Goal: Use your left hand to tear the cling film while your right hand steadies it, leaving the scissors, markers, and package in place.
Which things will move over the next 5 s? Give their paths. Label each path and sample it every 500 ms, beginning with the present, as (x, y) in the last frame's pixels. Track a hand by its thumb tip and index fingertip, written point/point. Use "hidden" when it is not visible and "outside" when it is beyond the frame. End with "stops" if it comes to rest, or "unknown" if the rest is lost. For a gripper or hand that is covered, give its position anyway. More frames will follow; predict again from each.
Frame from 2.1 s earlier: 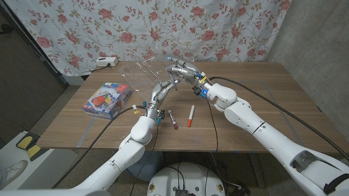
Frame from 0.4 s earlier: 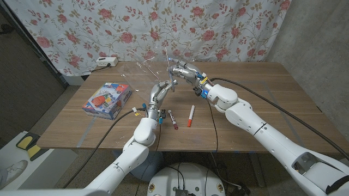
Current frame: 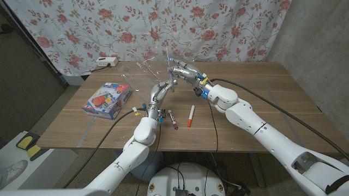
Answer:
gray-handled knife: (171, 76) (171, 76) (171, 75) (170, 75) (167, 73) (165, 72) (165, 73) (162, 77) (160, 82) (159, 85) (158, 89)
left robot hand: (176, 81)/(170, 82) (176, 81)/(170, 82) (176, 80)/(170, 81) (175, 79)/(169, 81) (172, 77)/(166, 79) (170, 76)/(164, 79) (170, 77)/(164, 80) (167, 81)/(162, 84) (165, 84)/(160, 87) (163, 88)/(159, 90) (163, 91)/(158, 94)
right robot hand: (168, 69)/(170, 59) (170, 65)/(171, 59) (172, 62)/(173, 59) (176, 59)/(176, 58) (180, 58)/(179, 59) (185, 56)/(182, 58) (189, 55)/(185, 63) (190, 55)/(187, 63) stops

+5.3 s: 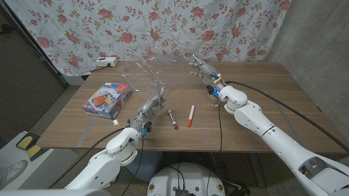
gray-handled knife: (158, 91) (158, 93) (155, 93) (152, 93) (148, 94) (143, 95) (138, 94) (138, 92) (140, 94) (143, 96) (145, 98)
left robot hand: (162, 93)/(158, 96) (162, 94)/(158, 97) (159, 93)/(156, 97) (156, 92)/(153, 97) (152, 92)/(150, 98) (146, 91)/(146, 98) (142, 88)/(142, 95) (141, 85)/(142, 94) (143, 86)/(144, 94) (144, 86)/(145, 95) (145, 87)/(146, 96)

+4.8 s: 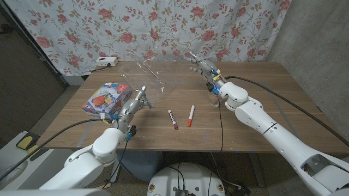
right robot hand: (190, 52)/(188, 59) (185, 51)/(184, 58) (180, 51)/(182, 54) (174, 52)/(180, 51) (170, 54)/(177, 50) (166, 57)/(174, 51) (163, 59)/(170, 52) (160, 61)/(166, 52) (158, 64)/(163, 53) (157, 66)/(161, 54) (156, 69)/(160, 55)

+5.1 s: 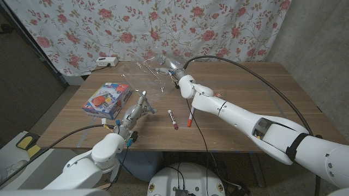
right robot hand: (155, 69)/(159, 56) (153, 72)/(158, 58) (153, 74)/(158, 60) (152, 77)/(157, 63) (151, 79)/(157, 65) (151, 80)/(157, 66) (152, 82)/(158, 68) (154, 83)/(159, 70) (155, 83)/(158, 71) (156, 83)/(158, 73) (158, 82)/(158, 74)

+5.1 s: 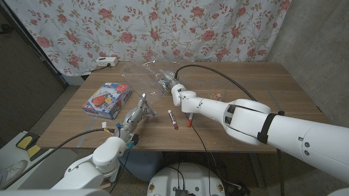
gray-handled knife: (147, 105) (147, 105) (148, 105) (149, 105) (150, 105) (152, 104) (154, 104) (157, 103) (160, 103) (162, 103) (164, 103)
transparent cling film: (152, 78) (152, 77) (152, 76) (153, 75) (155, 74) (156, 73) stops
left robot hand: (144, 94)/(147, 103) (145, 94)/(147, 103) (146, 94)/(148, 103) (147, 94)/(149, 103) (148, 94)/(150, 103) (149, 94)/(152, 103) (152, 93)/(154, 102) (155, 93)/(157, 102) (158, 92)/(160, 101) stops
right robot hand: (158, 82)/(158, 74) (158, 78)/(158, 72) (158, 76)/(158, 71) (159, 74)/(159, 70) (160, 72)/(161, 67) (160, 70)/(162, 65) (160, 68)/(162, 64) (159, 68)/(161, 65) stops

